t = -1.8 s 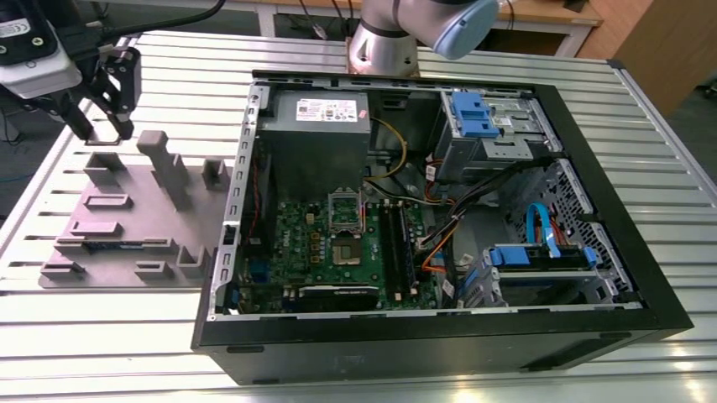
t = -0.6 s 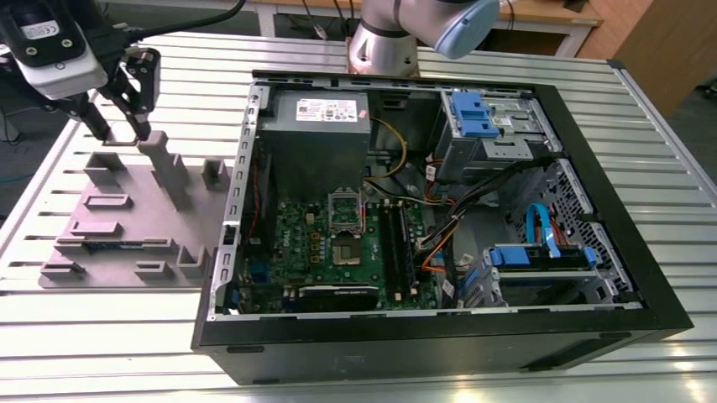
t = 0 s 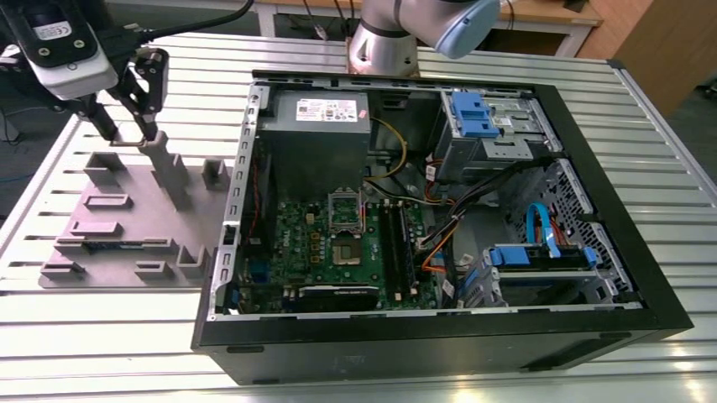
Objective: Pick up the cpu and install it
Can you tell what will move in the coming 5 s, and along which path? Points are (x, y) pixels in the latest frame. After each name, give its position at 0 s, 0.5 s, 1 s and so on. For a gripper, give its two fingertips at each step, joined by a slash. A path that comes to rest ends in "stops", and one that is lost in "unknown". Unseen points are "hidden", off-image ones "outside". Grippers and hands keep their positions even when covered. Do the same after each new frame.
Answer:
square silver CPU chip: (127, 140) (134, 141) (140, 141) (147, 140) (148, 139) (149, 138) (147, 133) (149, 131) (154, 131) (166, 130) (182, 130)
gripper: (152, 144)/(117, 145) (159, 144)/(123, 145) (165, 144)/(129, 145) (171, 144)/(136, 145) (174, 144)/(139, 145) (173, 141)/(137, 142) (170, 136)/(134, 137) (171, 135)/(134, 136) (179, 135)/(143, 136) (191, 135)/(155, 136) (205, 136)/(169, 136)

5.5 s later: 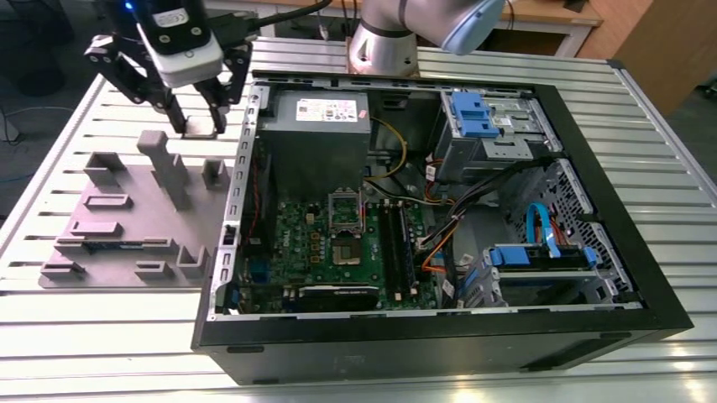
square silver CPU chip: (199, 130) (213, 130) (229, 130) (247, 131) (261, 131) (272, 131) (278, 132) (279, 132) (280, 132) (285, 132) (289, 132)
gripper: (220, 136)/(185, 136) (236, 136)/(201, 137) (252, 137)/(217, 137) (268, 137)/(233, 138) (282, 138)/(247, 138) (293, 138)/(258, 139) (299, 139)/(265, 139) (300, 139)/(265, 139) (300, 139)/(265, 139) (303, 139)/(268, 139) (309, 139)/(274, 139)

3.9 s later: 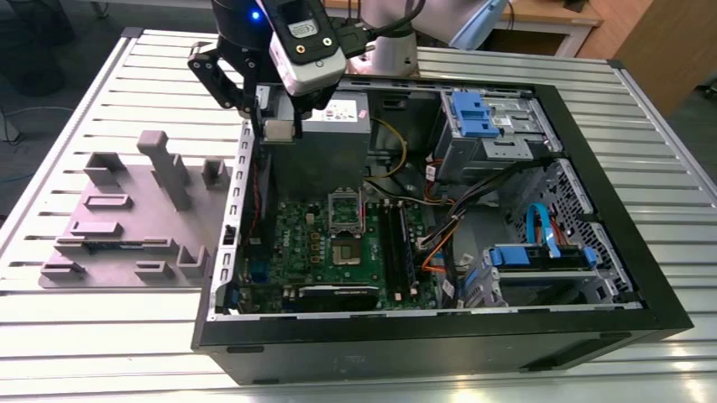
square silver CPU chip: (279, 132) (284, 132) (288, 132) (293, 132) (298, 132) (299, 136) (302, 140) (309, 144) (317, 150) (325, 156) (333, 163)
gripper: (300, 139)/(265, 139) (302, 139)/(267, 139) (307, 139)/(273, 139) (314, 139)/(279, 139) (319, 139)/(284, 139) (319, 141)/(285, 141) (320, 146)/(287, 147) (328, 150)/(294, 150) (338, 155)/(305, 155) (346, 161)/(313, 162) (352, 168)/(320, 169)

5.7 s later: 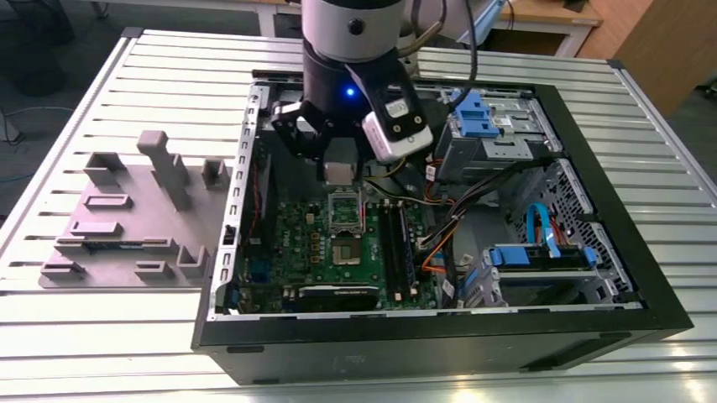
square silver CPU chip: (339, 174) (344, 181) (347, 186) (348, 188) (348, 190) (348, 193) (347, 195) (347, 198) (347, 200) stops
gripper: (358, 179)/(327, 180) (363, 186)/(332, 186) (367, 191)/(336, 191) (367, 192)/(336, 192) (367, 193)/(336, 193) (367, 197)/(336, 198) (367, 199)/(336, 199) (366, 204)/(336, 205) (366, 204)/(336, 205) (366, 206)/(336, 206) (365, 210)/(336, 211)

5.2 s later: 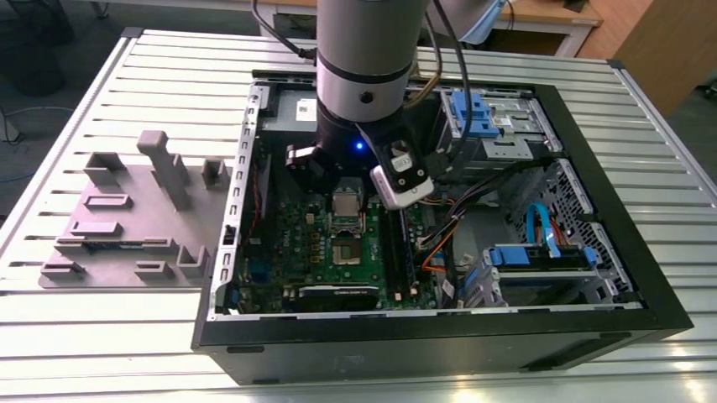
square silver CPU chip: (346, 205) (346, 206) (346, 206) (346, 208) (346, 209) (346, 209) (346, 210) (345, 212) (344, 216) (344, 221) (344, 227)
gripper: (365, 211)/(336, 211) (365, 211)/(336, 211) (365, 212)/(336, 212) (365, 213)/(336, 214) (365, 215)/(336, 215) (365, 215)/(336, 216) (365, 215)/(336, 216) (365, 217)/(336, 218) (364, 221)/(335, 221) (364, 227)/(335, 227) (364, 234)/(335, 235)

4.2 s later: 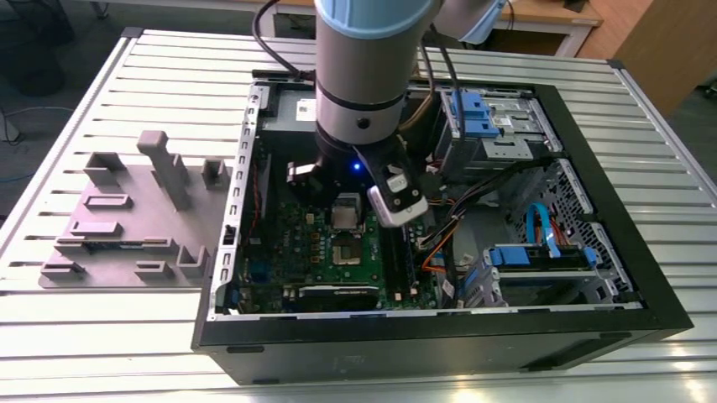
square silver CPU chip: (344, 217) (344, 223) (344, 229) (344, 235) (344, 240) (344, 243) stops
gripper: (364, 223)/(335, 223) (364, 230)/(335, 231) (364, 237)/(335, 238) (363, 243)/(335, 244) (363, 246)/(335, 246) (363, 249)/(335, 249) stops

